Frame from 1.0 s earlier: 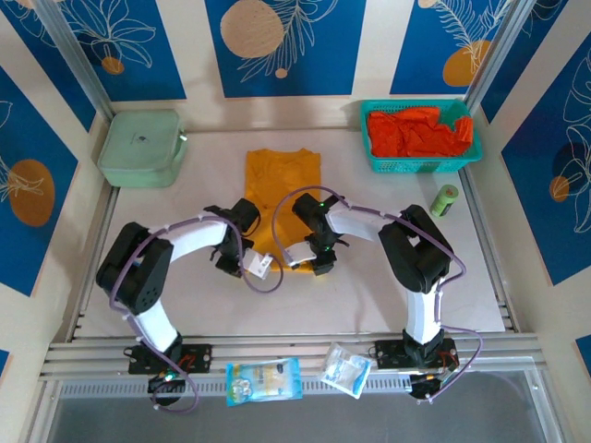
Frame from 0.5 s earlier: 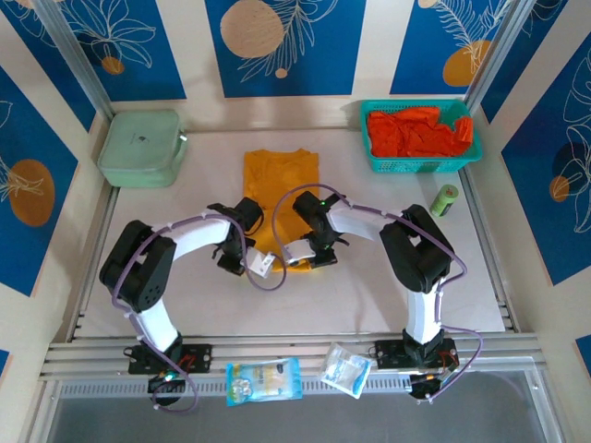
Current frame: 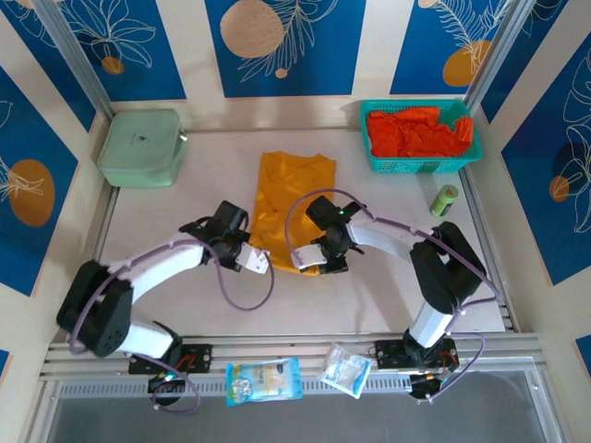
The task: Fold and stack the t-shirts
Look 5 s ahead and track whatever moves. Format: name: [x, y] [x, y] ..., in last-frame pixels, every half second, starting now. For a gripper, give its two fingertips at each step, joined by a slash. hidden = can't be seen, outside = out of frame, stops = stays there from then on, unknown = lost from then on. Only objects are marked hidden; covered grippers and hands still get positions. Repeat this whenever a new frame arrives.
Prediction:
orange t-shirt: [291, 214] [283, 233] [285, 232] [286, 228] [286, 225] stops
robot's left gripper: [248, 252]/[248, 253] [236, 270]/[235, 270] [234, 260]/[234, 261] [245, 210]/[245, 210] [247, 198]/[247, 199] [253, 195]/[253, 196] [244, 159]/[251, 186] [204, 110]/[236, 133] [216, 177]/[241, 187] [233, 223]/[256, 226] [244, 233]/[262, 234]
robot's right gripper: [322, 270]/[322, 270] [322, 282]/[322, 282] [327, 267]/[327, 267] [324, 218]/[324, 218] [319, 197]/[319, 197] [319, 201]/[321, 194] [313, 197]/[324, 172] [337, 154]/[370, 137] [335, 218]/[363, 218] [316, 235]/[337, 236] [313, 234]/[332, 235]

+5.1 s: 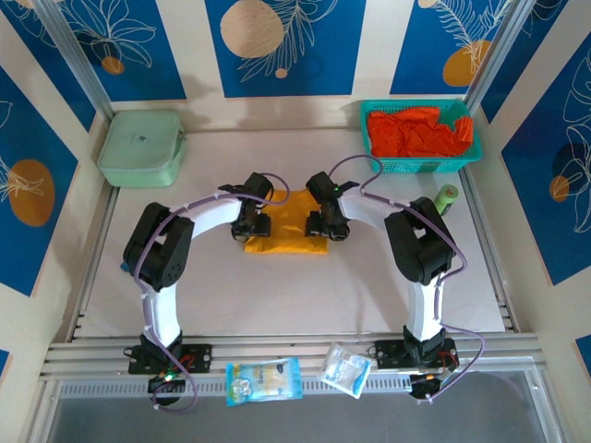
orange t-shirt: [286, 221] [285, 212] [285, 190] [285, 168] [285, 160] stops
robot's left gripper: [246, 232]/[262, 233] [256, 223]/[263, 223] [254, 183]/[259, 183] [255, 170]/[261, 172] [244, 167]/[261, 170] [234, 151]/[261, 159] [194, 110]/[232, 118] [163, 193]/[201, 195] [167, 223]/[199, 223] [173, 207]/[205, 209] [178, 208]/[209, 211]
robot's right gripper: [314, 235]/[331, 237] [316, 224]/[316, 224] [317, 184]/[317, 184] [318, 170]/[318, 170] [315, 164]/[327, 168] [314, 155]/[339, 162] [328, 150]/[360, 150] [375, 206]/[409, 204] [379, 226]/[411, 224] [373, 204]/[402, 201] [373, 205]/[402, 204]

